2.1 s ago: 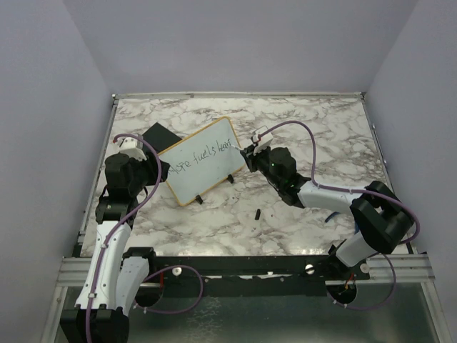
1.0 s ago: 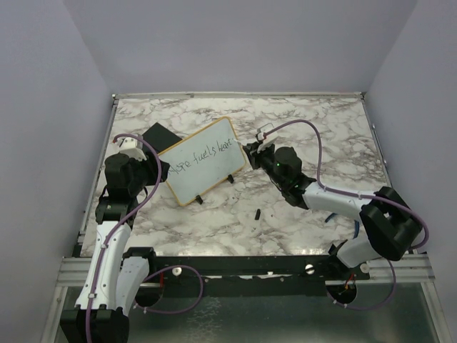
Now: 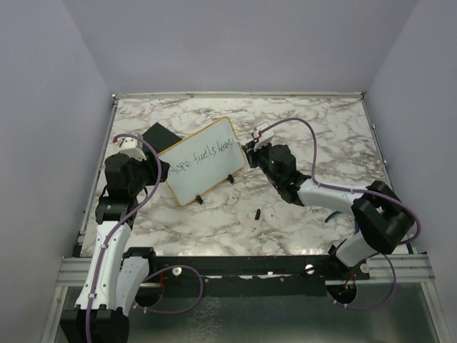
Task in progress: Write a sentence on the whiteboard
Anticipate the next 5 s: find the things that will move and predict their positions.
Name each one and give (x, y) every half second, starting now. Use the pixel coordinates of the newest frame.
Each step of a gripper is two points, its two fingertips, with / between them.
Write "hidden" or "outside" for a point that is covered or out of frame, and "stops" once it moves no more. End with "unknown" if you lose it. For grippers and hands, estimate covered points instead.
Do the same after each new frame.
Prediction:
white marker pen: (244, 146) (243, 146) (243, 146) (243, 148) (244, 150) stops

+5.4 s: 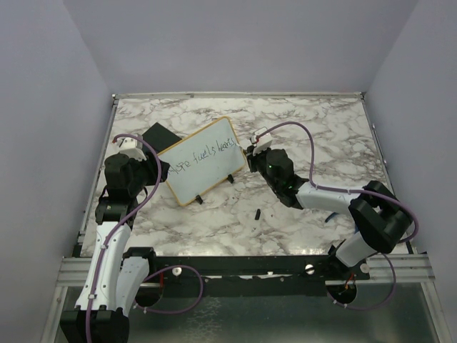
white marker pen: (246, 152) (260, 148) (271, 152) (281, 160) hidden hidden (301, 174) (300, 174) (300, 174) (295, 175) (289, 176)
robot's left gripper: (158, 165)/(169, 164) (157, 164)/(169, 163) (143, 157)/(164, 156) (163, 148)/(182, 149) (241, 189)/(258, 198) (254, 215)/(271, 223) (251, 218)/(264, 224) (253, 217)/(262, 221) (253, 215)/(259, 218) (256, 216)/(258, 217) (247, 212)/(249, 213)
robot's right gripper: (245, 149)/(247, 148) (255, 143)/(257, 142) (272, 151)/(274, 151) (281, 159)/(283, 158) (296, 162)/(298, 162) (301, 167)/(303, 167) (301, 170)/(303, 170) (302, 170)/(304, 170) (301, 171)/(304, 171) (301, 171)/(304, 171) (294, 170)/(296, 169)

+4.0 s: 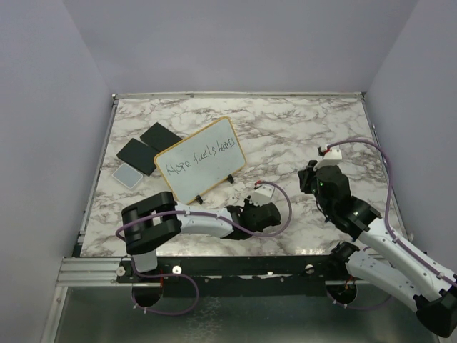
white marker pen: (300, 174) (295, 175) (289, 176) (276, 184) (264, 197) (268, 195) (268, 200) (267, 202) stops
black marker cap: hidden hidden hidden (234, 199) (234, 202) (240, 212) (243, 216) (244, 219) stops
robot's left gripper: (253, 215)/(259, 218) (256, 216)/(258, 217) (247, 212)/(248, 213) (231, 203)/(232, 204) (231, 205)/(232, 206) (236, 215)/(237, 216) (238, 219)/(239, 220) (240, 222)/(241, 223) stops
robot's right gripper: (301, 171)/(304, 171) (301, 171)/(304, 171) (294, 170)/(296, 169) (272, 183)/(274, 182) (266, 194)/(267, 193) (272, 191)/(273, 191) (273, 195)/(273, 195) (272, 197)/(273, 196) stops

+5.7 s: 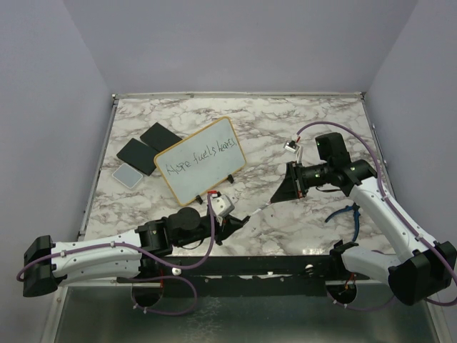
white marker pen: (267, 204) (267, 204) (267, 206) (267, 206) (267, 207) (266, 208) (267, 208) (266, 211) (262, 215) (259, 217) (256, 219)
black marker cap: (246, 219) (246, 219) (246, 221) (248, 221) (248, 222) (250, 220) (252, 220) (251, 222) (248, 225) (245, 228) (242, 230)
robot's right gripper: (271, 200)/(272, 199) (271, 200)/(272, 199) (272, 201)/(272, 200) (271, 202)/(272, 201) (270, 203)/(271, 202) (270, 204)/(270, 203) (269, 205)/(270, 205) (268, 207)/(268, 207) (264, 212)/(264, 211) (260, 215)/(261, 214) (256, 217)/(257, 217)

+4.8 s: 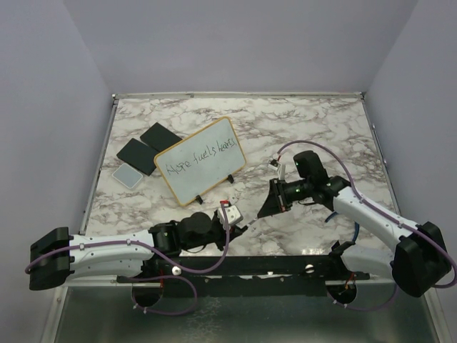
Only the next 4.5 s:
white marker pen: (257, 218) (254, 221) (252, 223) (249, 226) (246, 229) (245, 231) (245, 233) (252, 228) (266, 209) (260, 206)
black marker cap: (243, 229) (241, 231) (239, 233) (237, 236) (234, 239) (232, 241) (234, 243) (242, 237) (254, 216) (246, 210)
robot's left gripper: (242, 228)/(242, 230) (239, 231)/(240, 232) (238, 232)/(239, 233) (236, 234)/(236, 236) (233, 237)/(234, 238) (233, 237)/(234, 238) (236, 226)/(238, 230) (232, 205)/(247, 222) (221, 197)/(241, 212) (216, 190)/(237, 202)
robot's right gripper: (257, 216)/(258, 216) (254, 219)/(255, 219) (252, 221)/(253, 221) (249, 224)/(250, 223) (247, 228)/(248, 228) (245, 230)/(246, 230) (245, 228)/(246, 227) (254, 225)/(256, 225) (267, 208)/(269, 208) (261, 205)/(263, 205)

